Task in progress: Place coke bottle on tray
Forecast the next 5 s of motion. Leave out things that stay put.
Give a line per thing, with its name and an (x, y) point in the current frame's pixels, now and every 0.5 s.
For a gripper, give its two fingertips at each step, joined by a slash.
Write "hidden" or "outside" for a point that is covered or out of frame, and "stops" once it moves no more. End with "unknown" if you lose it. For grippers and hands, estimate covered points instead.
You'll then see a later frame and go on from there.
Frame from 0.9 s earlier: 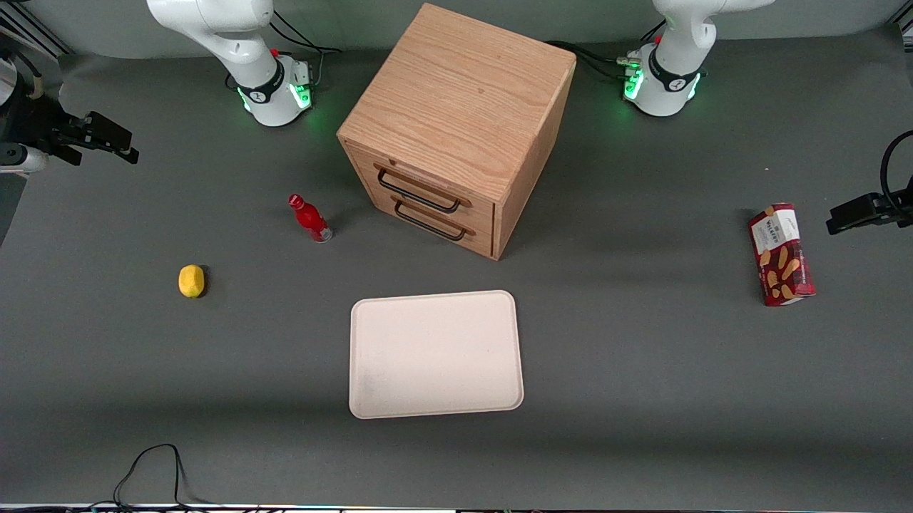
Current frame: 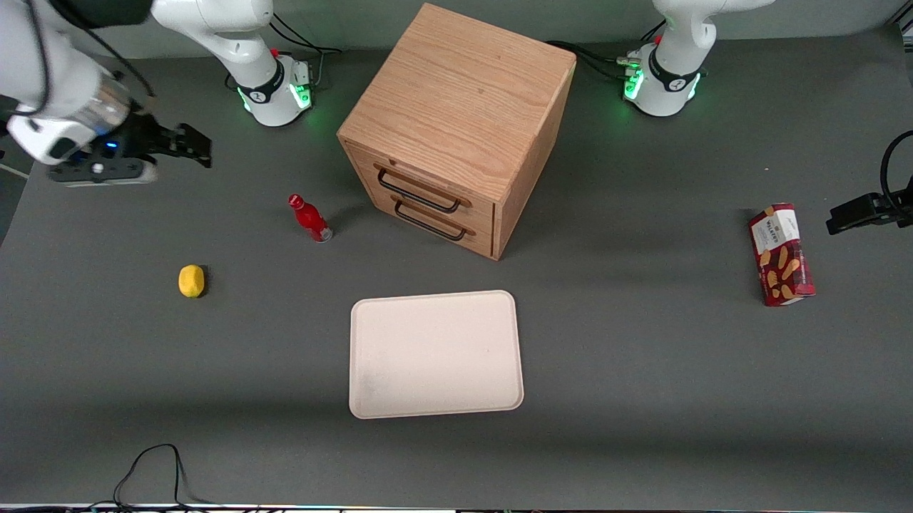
red coke bottle: (310, 218) (310, 218) (310, 218) (310, 218) (311, 218) (315, 219) (314, 216) (297, 212) (291, 243) (324, 289) (356, 317)
gripper: (156, 166)/(207, 163) (242, 181)/(285, 177) (260, 200)/(300, 197) (283, 205)/(322, 202) (288, 206)/(320, 203) (298, 206)/(312, 205) (297, 203)/(311, 202) (278, 196)/(294, 194) (249, 216)/(268, 214) (309, 277)/(326, 273) (335, 313)/(351, 310)

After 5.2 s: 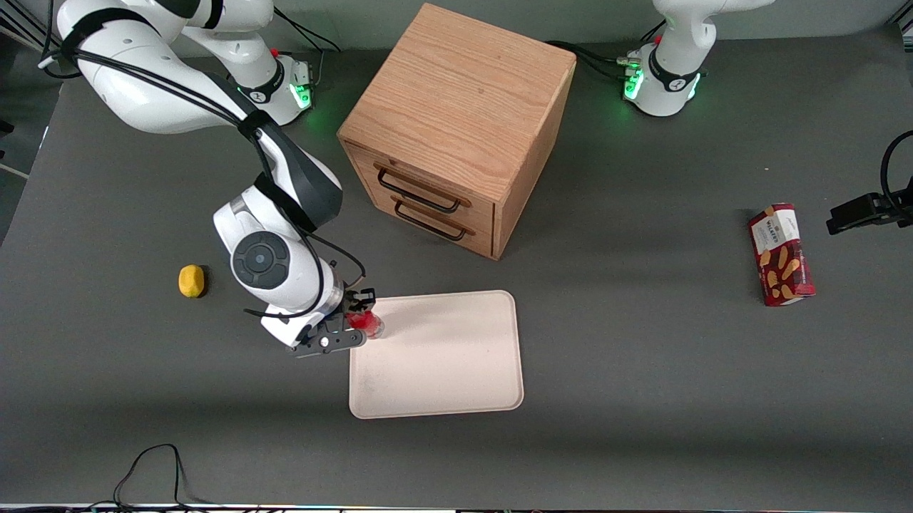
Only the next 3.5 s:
red coke bottle: (364, 323) (360, 344) (357, 364) (358, 376) (363, 380) stops
gripper: (345, 314)/(360, 312) (349, 313)/(364, 310) (334, 341)/(350, 339) (342, 368)/(359, 365) (325, 368)/(368, 360) (273, 315)/(324, 308) (138, 208)/(189, 208) (101, 136)/(155, 138)

